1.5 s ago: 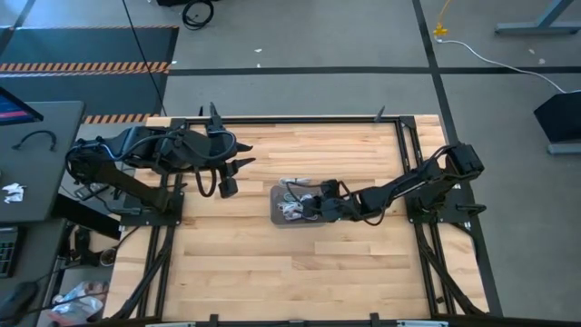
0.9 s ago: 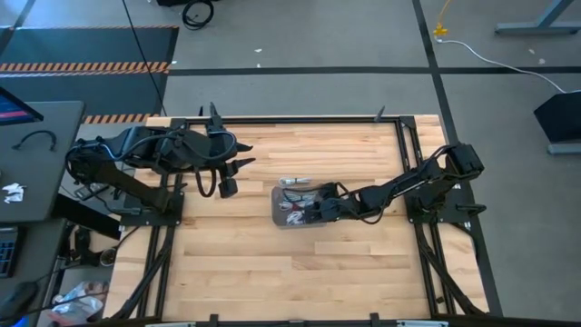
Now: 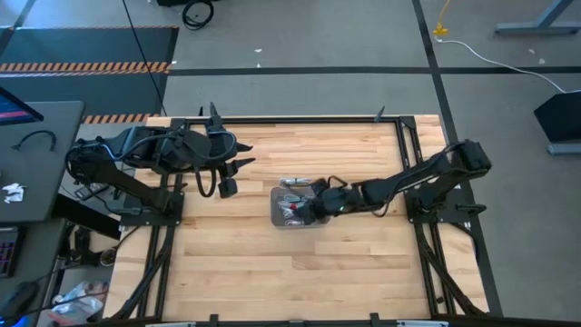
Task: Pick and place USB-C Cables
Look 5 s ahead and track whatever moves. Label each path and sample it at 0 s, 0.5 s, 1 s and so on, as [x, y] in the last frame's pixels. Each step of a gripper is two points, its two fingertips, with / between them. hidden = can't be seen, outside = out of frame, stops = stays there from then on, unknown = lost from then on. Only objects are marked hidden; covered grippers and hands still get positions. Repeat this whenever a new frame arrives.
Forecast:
white coiled USB-C cable: [295, 181] [295, 181] [295, 181] [295, 181] [295, 181] [295, 181] [297, 180] [307, 165] [310, 189] [309, 197] [308, 197]
robot's left gripper: [253, 149]/[255, 159] [248, 151]/[250, 160] [268, 153]/[269, 160] [277, 171]/[276, 178] [282, 174]/[281, 180] [284, 177]/[283, 183] [284, 177]/[284, 178] [296, 161]/[296, 161] [291, 185]/[291, 185] [293, 205]/[293, 205] [290, 201]/[290, 201]
robot's right gripper: [292, 211]/[296, 210] [311, 175]/[314, 173] [321, 164]/[321, 161] [333, 159]/[328, 155] [337, 158]/[331, 154] [338, 157]/[333, 153] [340, 156]/[334, 153] [341, 157]/[335, 154] [345, 160]/[338, 156] [356, 164]/[348, 159] [360, 166]/[352, 161]

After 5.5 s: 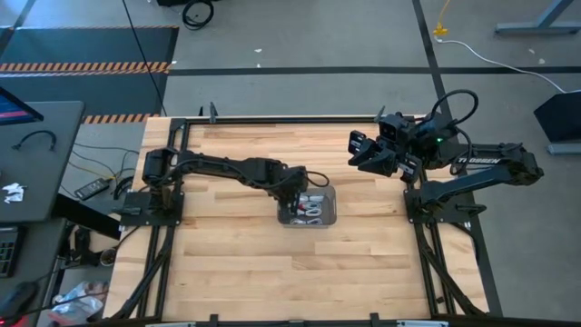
robot's left gripper: [294, 199]/[294, 199] [293, 205]/[293, 205] [292, 205]/[292, 207] [295, 191]/[296, 197] [263, 170]/[264, 176] [248, 162]/[250, 167] [248, 161]/[249, 167] [248, 161]/[249, 167] [221, 161]/[223, 167] [210, 179]/[212, 184] [211, 185]/[212, 187]
robot's right gripper: [360, 166]/[352, 161] [361, 166]/[352, 162] [361, 167]/[352, 163] [353, 169]/[348, 166] [349, 175]/[349, 175] [350, 198]/[350, 198] [340, 202]/[340, 202] [331, 199]/[331, 199] [341, 161]/[341, 161] [394, 126]/[394, 125] [430, 126]/[429, 126]

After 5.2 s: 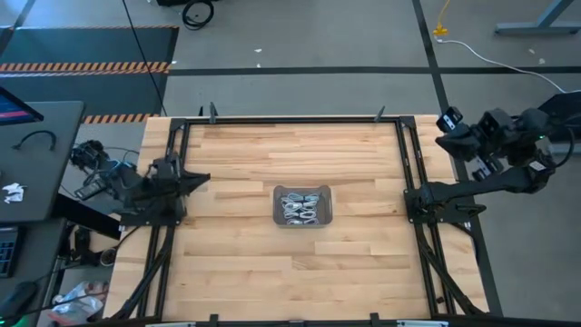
robot's left gripper: [211, 178]/[211, 178] [207, 154]/[207, 154] [214, 169]/[214, 170] [225, 178]/[225, 178] [225, 177]/[225, 177] [223, 189]/[222, 189] [226, 187]/[226, 187] [232, 193]/[232, 194] stops
robot's right gripper: [437, 142]/[436, 141] [430, 147]/[429, 146] [428, 158]/[427, 157] [386, 183]/[386, 182] [365, 192]/[365, 192] stops

